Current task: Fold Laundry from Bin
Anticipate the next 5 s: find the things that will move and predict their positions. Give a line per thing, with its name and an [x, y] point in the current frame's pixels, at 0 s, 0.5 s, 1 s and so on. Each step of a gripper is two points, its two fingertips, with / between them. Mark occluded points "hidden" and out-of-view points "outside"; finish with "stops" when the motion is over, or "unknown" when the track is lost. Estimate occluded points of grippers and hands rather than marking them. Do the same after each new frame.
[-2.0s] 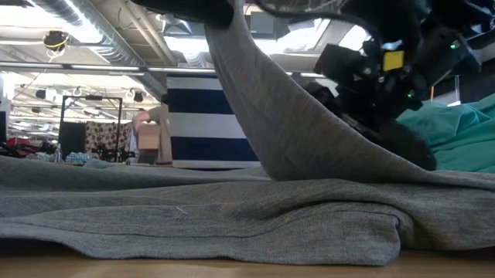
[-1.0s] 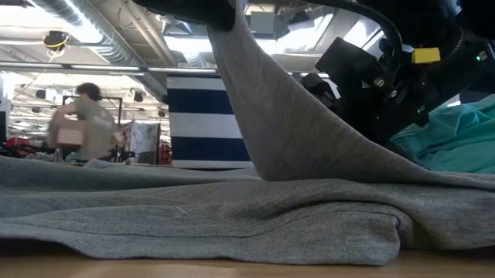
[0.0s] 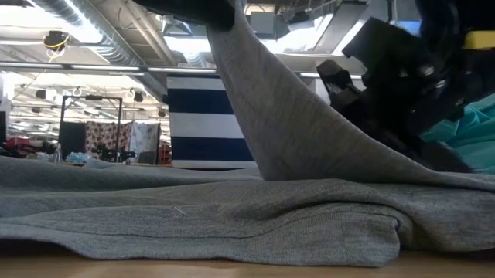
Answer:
gray Reebok T-shirt: [260, 188] [261, 185] [267, 171] [202, 158] [144, 145] [110, 141] [86, 144] [84, 152] [89, 161] [94, 169] [97, 174]
robot's left gripper: [229, 17]/[229, 17] [225, 6]/[225, 6] outside outside outside outside outside outside outside outside outside
robot's right gripper: [298, 167]/[293, 158] [276, 146]/[275, 145] [257, 90]/[257, 90] [215, 38]/[215, 38] [190, 1]/[190, 1] [150, 18]/[150, 18] [102, 31]/[102, 31] [111, 49]/[112, 48] [138, 53]/[139, 50] [186, 105]/[185, 104] [211, 96]/[210, 96]

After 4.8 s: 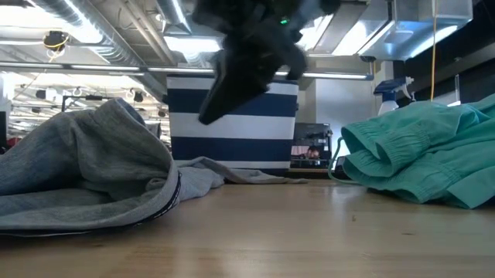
robot's left gripper: outside outside [79, 67]/[60, 66] [49, 106]/[17, 106] [29, 131]/outside [27, 175]/[8, 176] outside outside outside outside outside
robot's right gripper: [200, 114]/[198, 114] [212, 72]/[211, 72] outside [247, 5]/[246, 8] [243, 12]/[240, 19] [234, 83]/[238, 81] [229, 95]/[233, 93] stops

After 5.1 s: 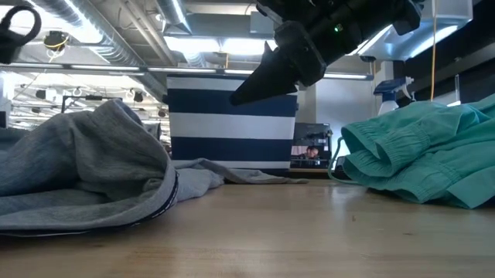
robot's left gripper: outside outside outside [13, 69]/[1, 71] [64, 50]/[63, 47] [87, 72]/[84, 68] [65, 97]/[54, 93] [72, 93]/[62, 87] [72, 92]/[63, 86] [47, 89]/[31, 80] [52, 74]/[35, 63]
robot's right gripper: [229, 94]/[233, 92] [235, 99]/[240, 95] stops

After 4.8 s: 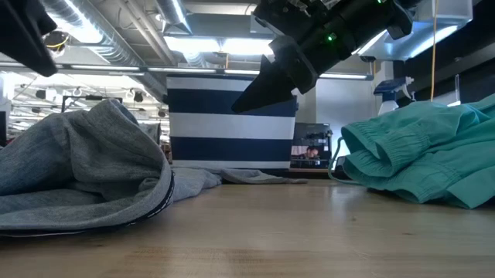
robot's left gripper: [44, 75]/[27, 64] [58, 72]/[40, 63] [72, 75]/[57, 66] outside [45, 138]/outside [63, 151]/[10, 143] [68, 124]/[20, 105] [90, 116]/[55, 102] [98, 153]/[52, 150] [115, 144]/[89, 138] [121, 142]/[99, 137]
robot's right gripper: [232, 102]/[237, 99] [232, 102]/[237, 100] [228, 97]/[234, 95] [229, 97]/[234, 95] [229, 97]/[234, 95] [228, 97]/[233, 96] [224, 92]/[229, 91] [220, 88]/[226, 87] stops

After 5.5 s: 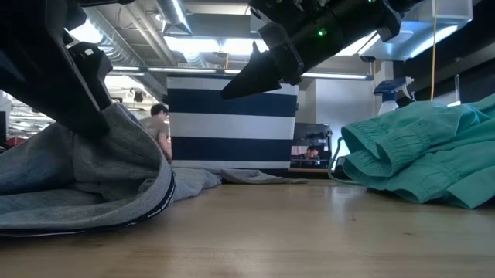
gray Reebok T-shirt: [92, 176] [91, 176] [84, 154] [70, 144] [72, 142] [74, 141] [76, 139] stops
robot's left gripper: [122, 141]/[100, 135] [115, 139]/[109, 138] [78, 91]/[77, 91] outside [8, 25]/[2, 22] [30, 29]/[25, 25] [37, 30]/[32, 26] [40, 32]/[35, 28] [39, 32]/[34, 28] [51, 33]/[47, 30] [51, 33]/[47, 30]
robot's right gripper: [220, 89]/[226, 88] [221, 89]/[226, 88] [221, 89]/[226, 88] [220, 89]/[226, 88] [218, 88]/[223, 88] [212, 79]/[217, 79] [211, 82]/[216, 83] stops

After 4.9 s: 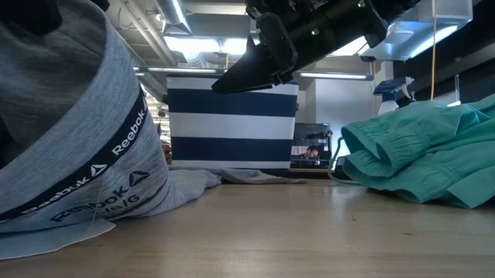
gray Reebok T-shirt: [79, 138] [79, 138] [79, 138] [79, 138] [73, 141] [69, 146] [70, 144] [78, 185] [81, 201] stops
robot's left gripper: [51, 33]/[47, 30] [52, 33]/[47, 30] [52, 33]/[47, 30] [52, 33]/[48, 30] outside outside outside outside outside [110, 77]/[88, 69] [183, 124]/[179, 129]
robot's right gripper: [212, 83]/[217, 85] [212, 83]/[217, 85] [212, 83]/[217, 85] [211, 82]/[215, 84] [218, 99]/[223, 102] [229, 127]/[234, 129] [231, 145]/[237, 145] [231, 144]/[236, 144] [244, 150]/[248, 147] [262, 162]/[266, 156] [261, 156]/[265, 150]

